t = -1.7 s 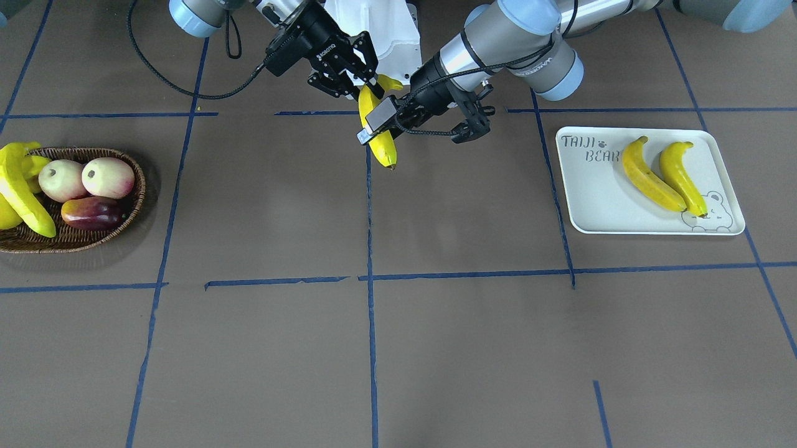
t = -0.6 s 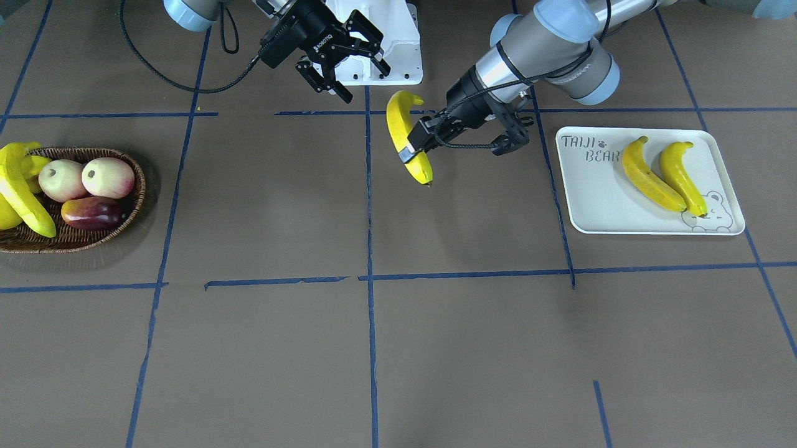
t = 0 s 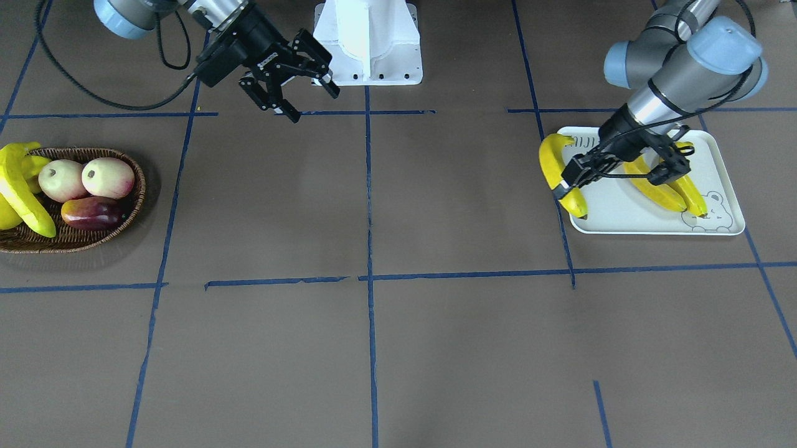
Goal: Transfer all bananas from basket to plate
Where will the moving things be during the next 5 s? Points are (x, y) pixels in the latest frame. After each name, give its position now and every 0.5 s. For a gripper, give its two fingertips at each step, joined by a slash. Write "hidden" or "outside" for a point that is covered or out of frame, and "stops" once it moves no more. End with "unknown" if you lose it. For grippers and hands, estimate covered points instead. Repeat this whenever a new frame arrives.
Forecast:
yellow banana: (558, 175) (599, 181) (629, 184) stops
bright greenish-yellow banana: (21, 189) (21, 189) (21, 189) (21, 189) (21, 189) (21, 189) (21, 189) (21, 189) (21, 189) (62, 195) (102, 200)
robot's left gripper: (564, 194)/(556, 195) (640, 190)/(629, 192) (663, 185)/(633, 192) (652, 185)/(622, 189) (637, 193)/(606, 196) (629, 199)/(597, 202) (627, 200)/(596, 202) (626, 199)/(594, 201) (624, 201)/(593, 203) (621, 202)/(590, 204) (611, 203)/(580, 205)
robot's right gripper: (335, 96)/(298, 119) (268, 124)/(230, 143) (222, 141)/(180, 156) (134, 149)/(86, 161) (51, 137)/(5, 149) (29, 153)/outside (28, 164)/outside (25, 171)/(2, 175) (22, 171)/(6, 174) (7, 161)/outside (62, 173)/(48, 178)

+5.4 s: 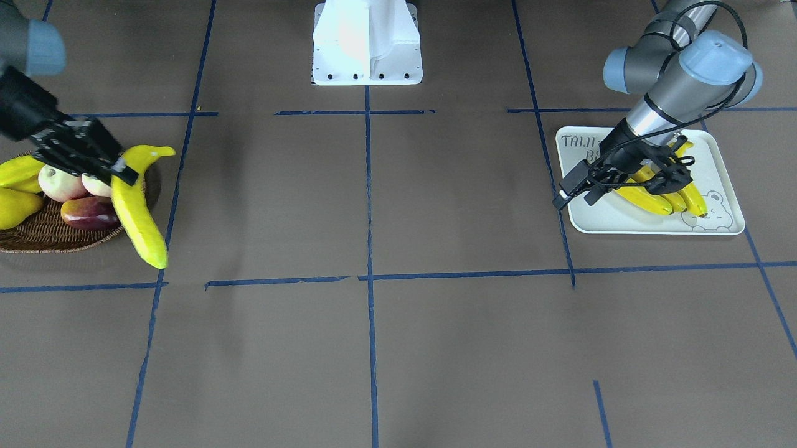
bright greenish-yellow banana: (137, 205) (240, 181) (343, 157) (372, 151) (371, 152) (370, 153) (375, 154) (436, 158) (520, 163) (604, 167) (608, 174)
robot's left gripper: (557, 202)/(530, 207) (479, 184)/(453, 190) (422, 168)/(396, 174) (403, 171)/(376, 178) (391, 166)/(364, 171) (379, 165)/(366, 167) (381, 168)/(371, 170) (474, 191)/(464, 193) (607, 181)/(597, 183) (627, 178)/(616, 180) (616, 182)/(606, 184)
robot's right gripper: (217, 179)/(204, 183) (345, 139)/(332, 145) (372, 126)/(358, 133) (375, 124)/(361, 131) (376, 124)/(362, 131) (378, 121)/(361, 130) (383, 104)/(347, 125) (333, 92)/(293, 113) (227, 125)/(178, 141) (180, 139)/(129, 155) (174, 141)/(121, 157)

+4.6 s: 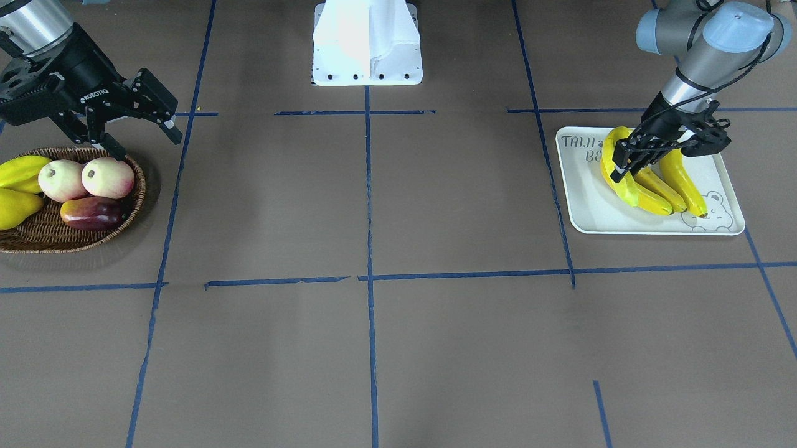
bright greenish-yellow banana: (616, 168) (607, 175) (600, 180) stops
robot's left gripper: (626, 179)/(615, 180) (615, 183)/(604, 184) (624, 179)/(591, 183) (670, 182)/(634, 182) outside/(752, 171) outside outside stops
robot's right gripper: (179, 139)/(127, 155) (173, 141)/(120, 157) (154, 144)/(101, 159) (62, 153)/(4, 170) outside outside outside outside outside outside outside

